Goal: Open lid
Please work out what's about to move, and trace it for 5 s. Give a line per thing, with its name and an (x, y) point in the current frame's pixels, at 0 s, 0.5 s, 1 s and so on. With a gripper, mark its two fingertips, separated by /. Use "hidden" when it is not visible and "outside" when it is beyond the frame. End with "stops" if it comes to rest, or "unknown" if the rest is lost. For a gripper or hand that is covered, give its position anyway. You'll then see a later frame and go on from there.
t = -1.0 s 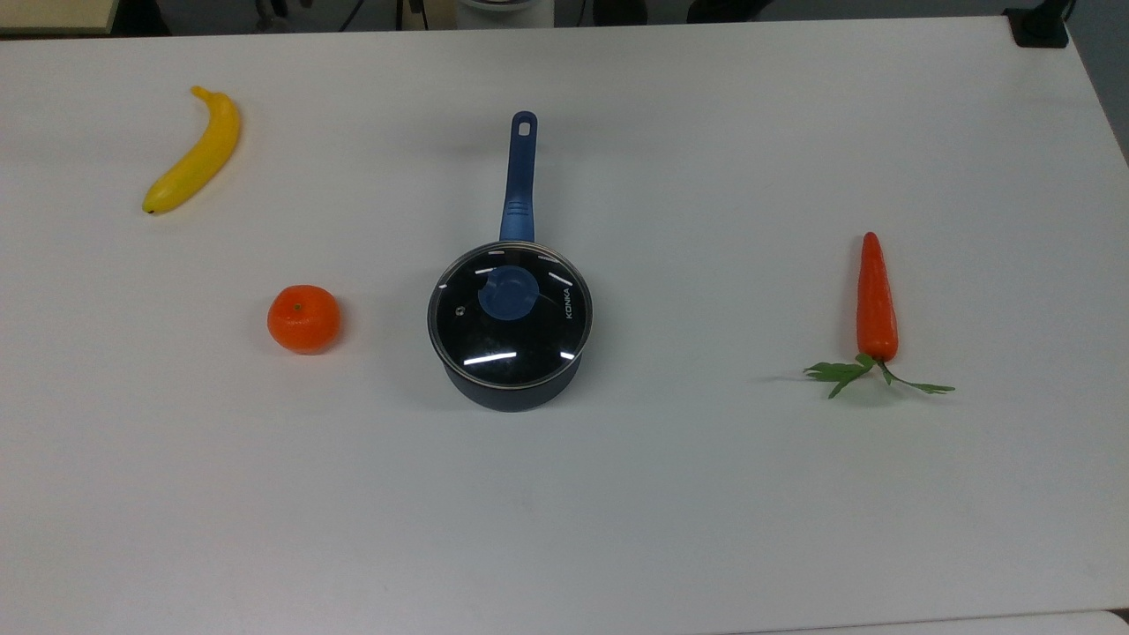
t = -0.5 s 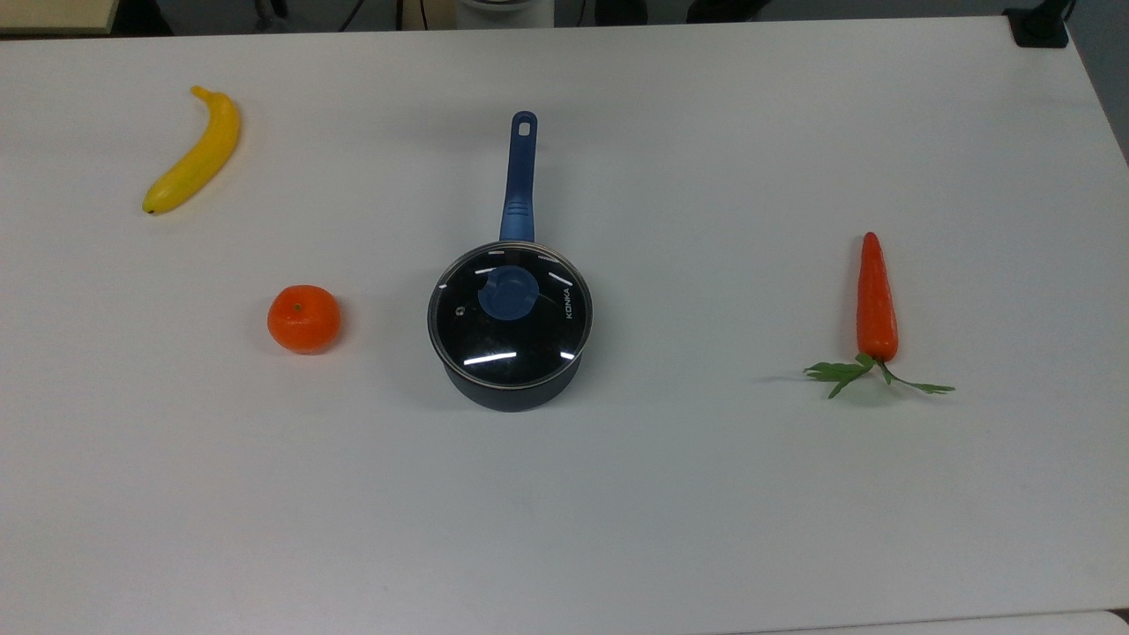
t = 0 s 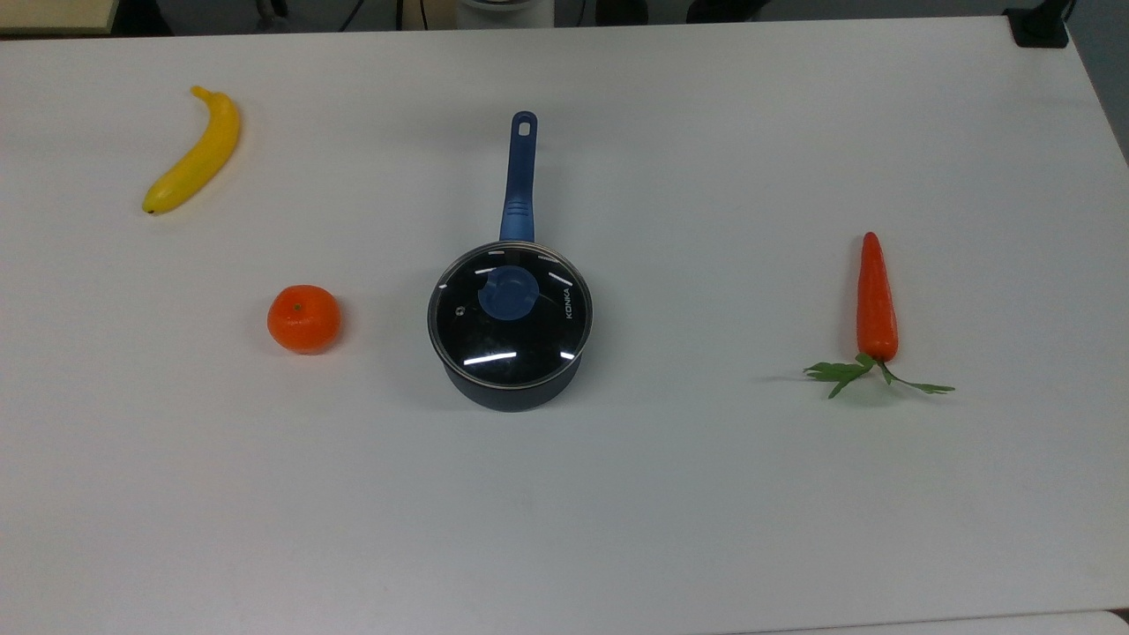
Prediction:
glass lid with blue knob: (510, 314) (510, 314) (510, 314) (510, 314) (510, 314) (510, 314) (510, 314) (510, 314) (505, 314) (473, 272) (372, 186)
gripper: outside outside (318, 27)/(415, 28) (375, 134)/(469, 145) (463, 219)/(554, 230) (473, 282)/(557, 298) (475, 286)/(555, 302) (479, 288)/(547, 302) (484, 291)/(536, 302) (450, 244)/(504, 256) (343, 157)/(396, 165)

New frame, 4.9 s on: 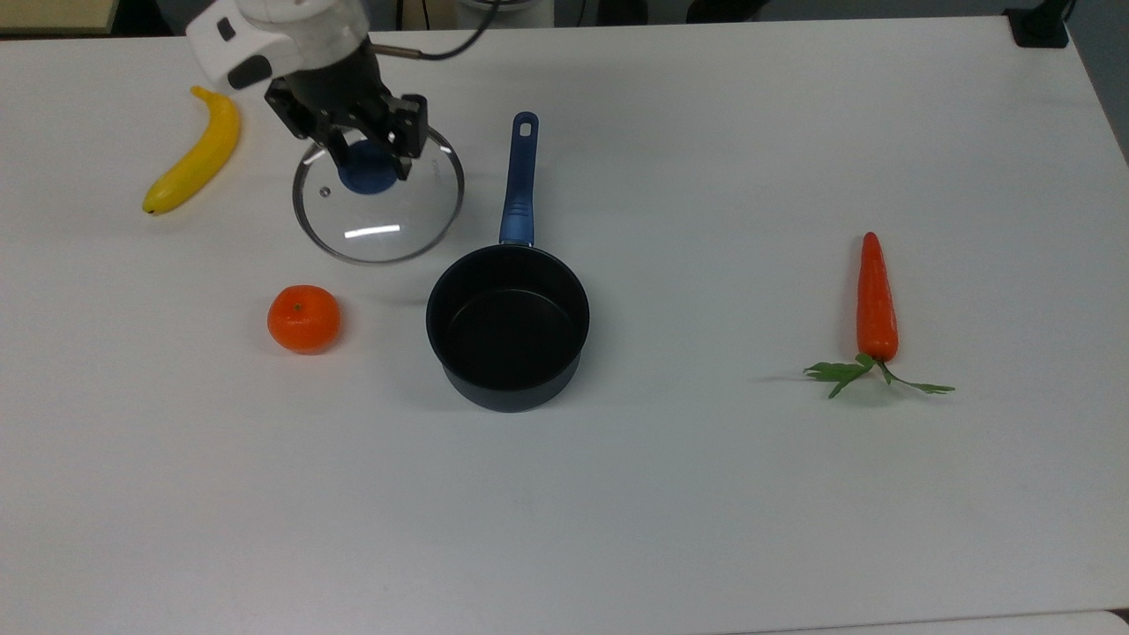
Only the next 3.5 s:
glass lid with blue knob: (378, 190) (325, 149) (339, 190) (356, 227) stops
gripper: (351, 166)/(404, 176) (298, 127)/(347, 135) (313, 167)/(359, 175) (336, 207)/(381, 215) (336, 208)/(384, 217) (304, 176)/(376, 194) (369, 48)/(461, 55) (393, 34)/(485, 40)

